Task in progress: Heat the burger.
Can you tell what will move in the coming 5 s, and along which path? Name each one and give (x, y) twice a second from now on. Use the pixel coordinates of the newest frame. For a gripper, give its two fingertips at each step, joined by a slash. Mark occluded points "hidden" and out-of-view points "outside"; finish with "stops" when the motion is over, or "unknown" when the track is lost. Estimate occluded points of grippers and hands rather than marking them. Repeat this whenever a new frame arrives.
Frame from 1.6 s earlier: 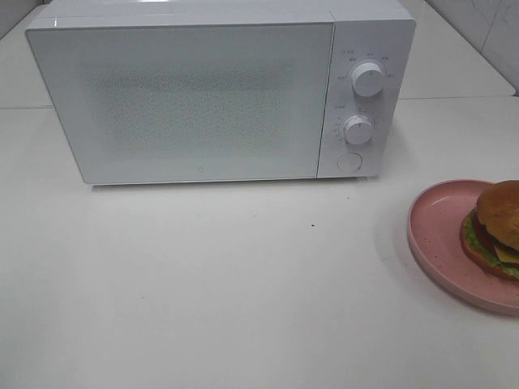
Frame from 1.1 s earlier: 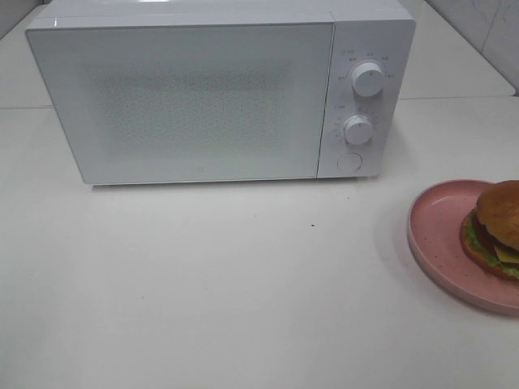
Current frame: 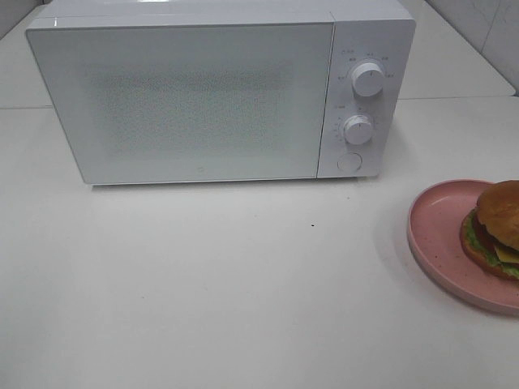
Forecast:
right gripper: outside outside outside outside outside (379, 134)/(383, 128) (328, 155)/(331, 150) (313, 152)/(316, 152) (324, 147)/(327, 151) (342, 155)/(344, 160) (348, 162)/(350, 167)

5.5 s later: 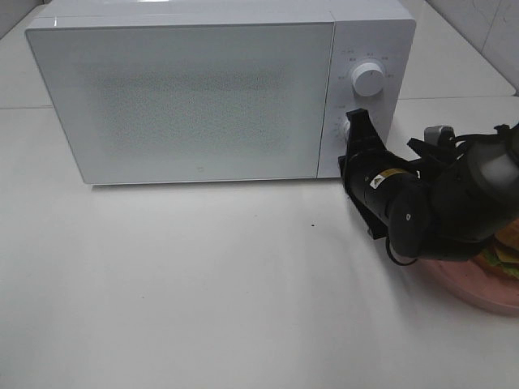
white microwave door: (191, 105) (191, 105) (191, 105) (191, 109) (179, 135) (139, 175) (115, 190) (110, 193) stops
right gripper: (344, 159)/(345, 164) (345, 159)/(347, 164) (346, 160)/(348, 165) (345, 160)/(346, 165) (344, 159)/(346, 164) (343, 160)/(345, 165) (336, 165)/(339, 169) (345, 182)/(355, 182) (357, 203)/(375, 198) (361, 224)/(396, 212) (362, 245)/(413, 226)

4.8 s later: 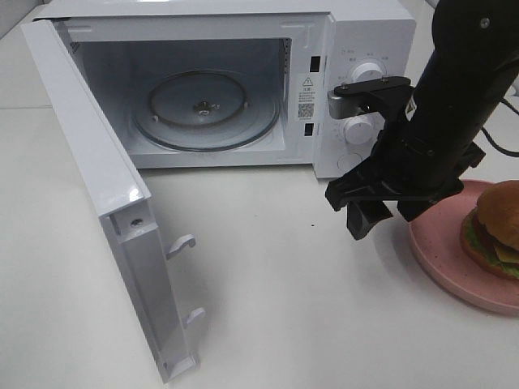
pink plate: (495, 246) (495, 246) (495, 246) (495, 244) (495, 240) (488, 231) (470, 215) (445, 211) (412, 225) (359, 224) (322, 215)
burger: (508, 231) (508, 231) (508, 231) (507, 227) (506, 221) (499, 211) (484, 195) (458, 185) (415, 187) (360, 183) (317, 173)
right gripper: (357, 239)/(408, 220) (369, 253)/(420, 235) (380, 267)/(432, 250) (393, 270)/(434, 255) (406, 266)/(428, 253) (411, 259)/(422, 247) (404, 248)/(415, 234) (394, 250)/(404, 236) (385, 268)/(391, 252) (381, 285)/(385, 266) (366, 271)/(370, 252)

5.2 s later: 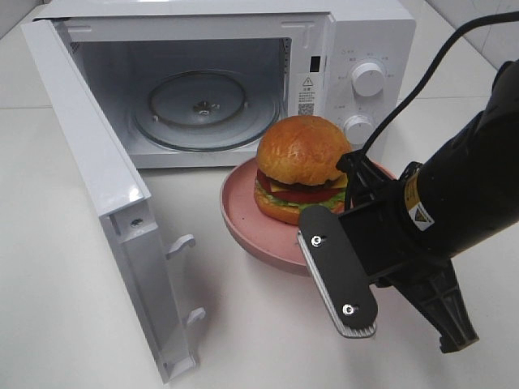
pink plate: (310, 211) (269, 196) (245, 182) (229, 159) (209, 140) (214, 122) (215, 113) stops
burger: (302, 170) (264, 155) (239, 145) (227, 123) (209, 108) (213, 92) (218, 85) stops
right gripper: (361, 266)/(365, 247) (329, 243)/(333, 226) (303, 224)/(307, 208) (282, 195)/(286, 181) (254, 175)/(258, 161) (239, 160)/(241, 145) (226, 153)/(229, 138) (227, 152)/(232, 136) (229, 152)/(240, 135) (232, 152)/(247, 134) (236, 164)/(263, 141)

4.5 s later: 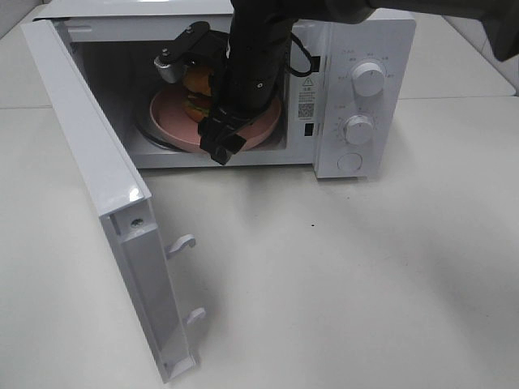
right gripper: (232, 152)/(247, 134) (236, 165)/(264, 142) (241, 177)/(280, 149) (272, 200)/(315, 169) (346, 165)/(394, 144) (465, 131)/(487, 115) outside outside outside outside outside

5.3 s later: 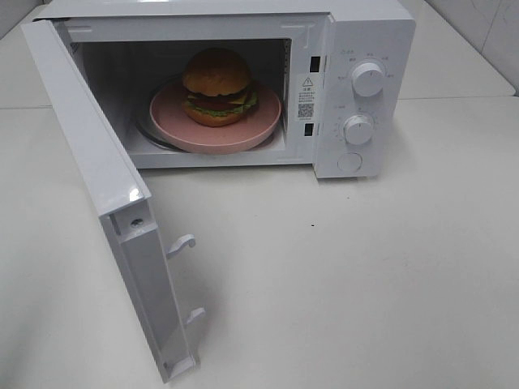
white microwave door: (110, 193) (110, 193) (110, 193) (141, 163) (172, 132) (191, 112) (191, 107) stops
left gripper: outside outside outside outside outside (166, 129)/(161, 124) (229, 125)/(223, 121) (281, 126)/(275, 123) (283, 138)/(277, 135) (208, 171)/(204, 169) (109, 145)/(104, 143)

